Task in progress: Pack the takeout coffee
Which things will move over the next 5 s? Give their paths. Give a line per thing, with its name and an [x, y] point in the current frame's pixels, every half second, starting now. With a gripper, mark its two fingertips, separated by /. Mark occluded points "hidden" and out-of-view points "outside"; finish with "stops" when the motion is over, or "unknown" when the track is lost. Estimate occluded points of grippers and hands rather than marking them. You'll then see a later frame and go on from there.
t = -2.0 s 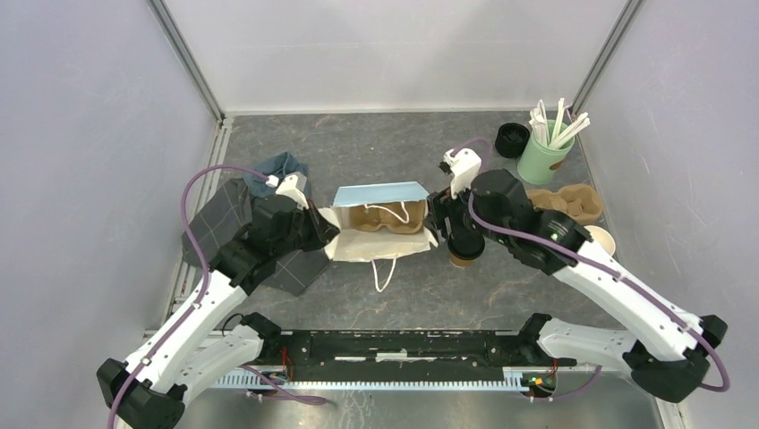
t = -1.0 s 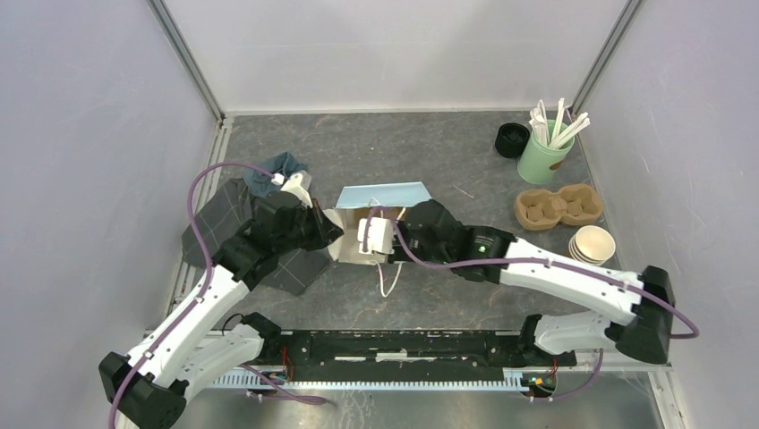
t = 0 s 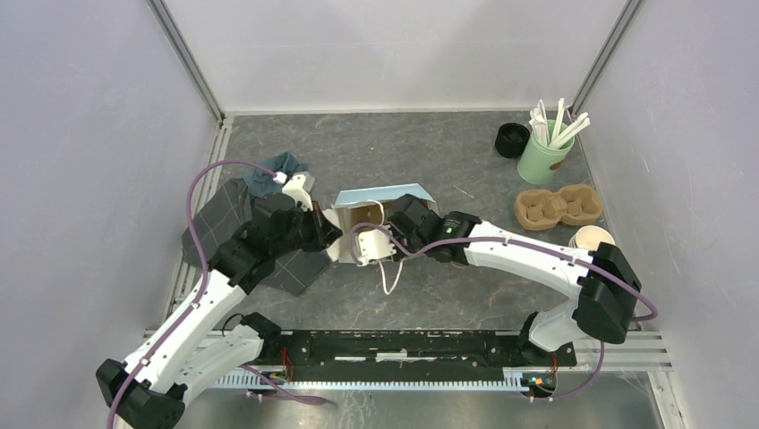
brown cardboard cup carrier: [387, 219] [387, 219] [387, 219] [387, 218] [387, 215] [385, 209] [384, 210] hidden hidden [376, 206] [375, 207]
robot's right gripper: [407, 235]/[405, 226] [406, 236]/[403, 220] [400, 231]/[397, 215] [395, 218]/[394, 217] [389, 220]/[391, 209] [387, 217]/[389, 207] [407, 211]/[407, 203] [396, 207]/[395, 204] [393, 206]/[394, 197] [381, 217]/[383, 199] [375, 222]/[380, 201]

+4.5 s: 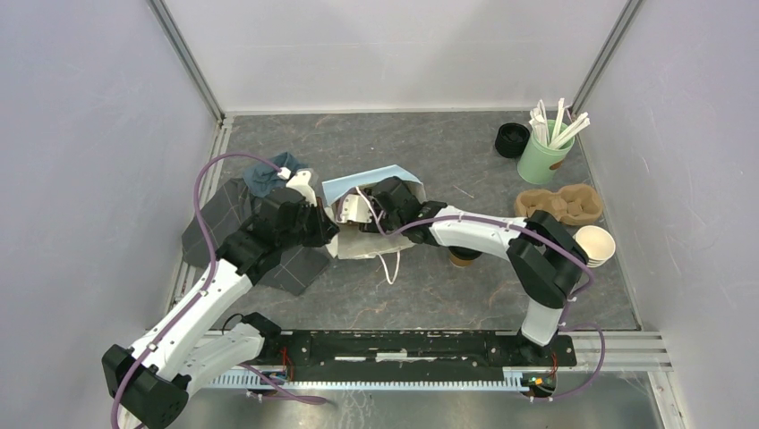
robot's right gripper: [380, 217]/[383, 199] [375, 222]/[380, 201] [373, 221]/[381, 200] [372, 222]/[380, 198] [373, 215]/[375, 206] [374, 210]/[374, 210] [367, 212]/[369, 205] [377, 228]/[384, 206] [381, 222]/[384, 212] [367, 209]/[370, 199] [377, 225]/[384, 199]

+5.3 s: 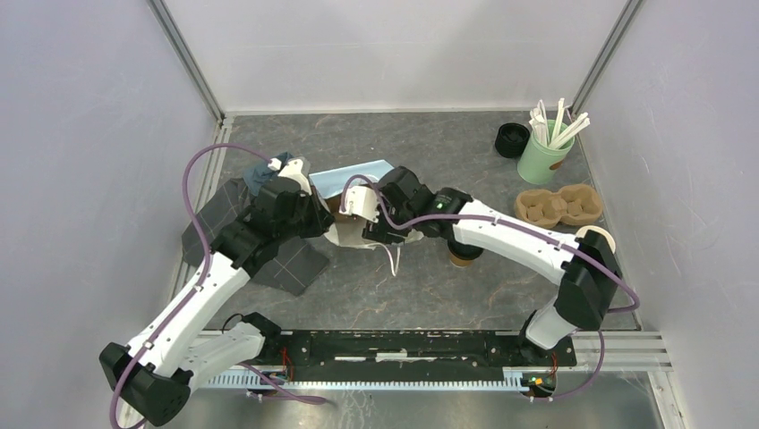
light blue paper bag: [363, 205] [367, 202] [373, 200] [369, 191] [360, 187] [350, 188] [344, 187] stops
robot's left gripper: [333, 218]/[333, 218] [334, 218]/[334, 218] [336, 215]/[336, 215] [338, 210]/[338, 210] [346, 216]/[346, 216] [312, 212]/[327, 189] [293, 146]/[329, 133] [299, 132]/[318, 124] [317, 116]/[317, 116] [332, 106]/[332, 106] [346, 131]/[346, 131]
robot's right gripper: [384, 234]/[389, 207] [384, 263]/[389, 230] [404, 271]/[416, 237] [423, 218]/[455, 205] [388, 178]/[413, 192] [363, 153]/[385, 168] [353, 156]/[379, 168] [347, 142]/[369, 152] [368, 129]/[368, 129] [390, 159]/[422, 153] [387, 168]/[419, 173]

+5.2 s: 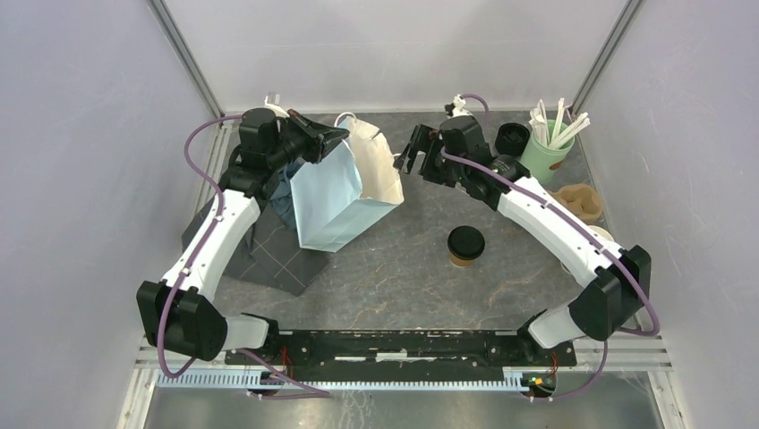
light blue paper bag: [344, 187] [348, 182] [356, 171] [372, 171] [366, 178] [365, 179] [369, 181] [355, 198] [371, 198] [369, 208] [369, 191]
brown cardboard cup carrier: hidden hidden [355, 194] [383, 174] [371, 185] hidden hidden [352, 214] [379, 213] [375, 220] [378, 198]
robot's left gripper: [347, 132]/[347, 132] [347, 131]/[347, 131] [325, 95]/[325, 95] [319, 184]/[319, 184] [302, 134]/[302, 134] [315, 186]/[315, 186] [304, 124]/[304, 124] [308, 178]/[308, 178] [314, 165]/[314, 165] [324, 228]/[324, 228] [333, 183]/[333, 183]
robot's right gripper: [397, 163]/[426, 172] [406, 152]/[414, 154] [389, 100]/[389, 100] [389, 153]/[389, 153] [394, 115]/[394, 115] [395, 158]/[395, 158] [392, 108]/[392, 108] [388, 172]/[388, 172] [386, 159]/[386, 159] [383, 180]/[383, 180] [363, 112]/[363, 112]

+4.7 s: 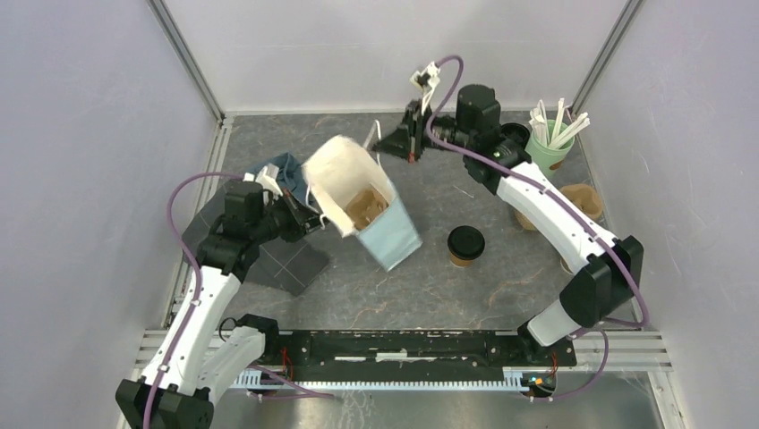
light blue paper bag: [363, 203] [375, 180] [367, 195] [354, 199] [364, 191] stops
brown cardboard cup carrier: [370, 214] [385, 184] hidden [353, 223] hidden hidden hidden hidden hidden hidden hidden
robot's left gripper: [327, 219]/[327, 219] [336, 212]/[336, 212] [319, 163]/[319, 163] [319, 133]/[319, 133] [331, 124]/[335, 122] [288, 128]/[321, 114] [279, 180]/[308, 160] [284, 183]/[311, 162] [288, 182]/[316, 161] stops
robot's right gripper: [373, 147]/[373, 147] [368, 141]/[368, 141] [379, 126]/[379, 126] [395, 165]/[395, 165] [372, 196]/[376, 193] [425, 197]/[454, 174] [449, 226]/[480, 212] [455, 240]/[487, 231] [451, 233]/[485, 231] [452, 235]/[485, 234] [453, 239]/[484, 237]

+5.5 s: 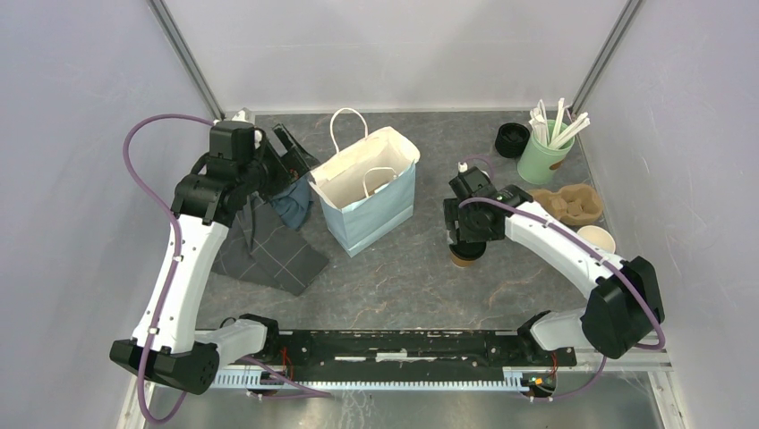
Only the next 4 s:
light blue paper bag: [364, 191] [364, 191] [370, 190] [374, 187] [374, 187] [375, 186] [380, 179] [387, 178] [389, 190]
brown cardboard cup carrier: hidden hidden [374, 207] [377, 205] [377, 205] [377, 205] hidden [382, 188] [381, 194]
brown coffee cup with black lid: [466, 245] [470, 242] [478, 209] [487, 201] [482, 196] [478, 188] [471, 174] [450, 177] [428, 193]
robot's left gripper: [290, 183]/[317, 162] [290, 209]/[315, 184] [318, 214]/[340, 192] [317, 206]/[338, 183] [326, 202]/[343, 182] [328, 195]/[337, 185] [339, 176]/[339, 176] [347, 174]/[347, 174] [345, 198]/[345, 198]
robot's right gripper: [454, 241]/[483, 238] [457, 237]/[484, 234] [468, 209]/[495, 201] [479, 205]/[508, 194] [475, 203]/[501, 186] [477, 204]/[501, 181] [473, 192]/[495, 164] [457, 195]/[471, 161] [441, 213]/[447, 178]

